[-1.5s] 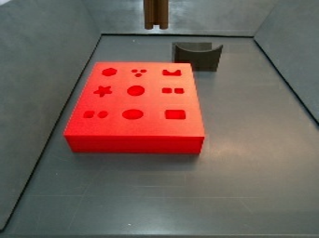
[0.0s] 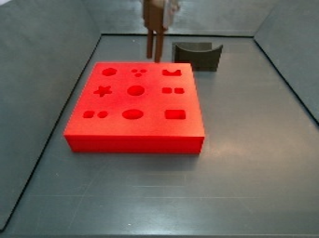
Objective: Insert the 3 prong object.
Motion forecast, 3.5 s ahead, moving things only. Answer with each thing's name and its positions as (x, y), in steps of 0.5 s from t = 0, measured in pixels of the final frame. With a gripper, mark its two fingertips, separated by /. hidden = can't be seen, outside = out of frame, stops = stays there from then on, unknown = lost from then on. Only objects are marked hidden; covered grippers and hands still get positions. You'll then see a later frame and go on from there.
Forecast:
brown three-prong peg: (155, 29) (155, 30) (156, 31) (151, 35) (145, 40) (139, 46) (139, 54) (138, 59)
robot gripper: (168, 26)/(146, 19) (166, 27)/(148, 19) (163, 27)/(149, 20) (157, 33)/(145, 26) (150, 40)/(140, 33) (143, 48)/(135, 40) (143, 56)/(134, 49) (143, 62)/(134, 54)

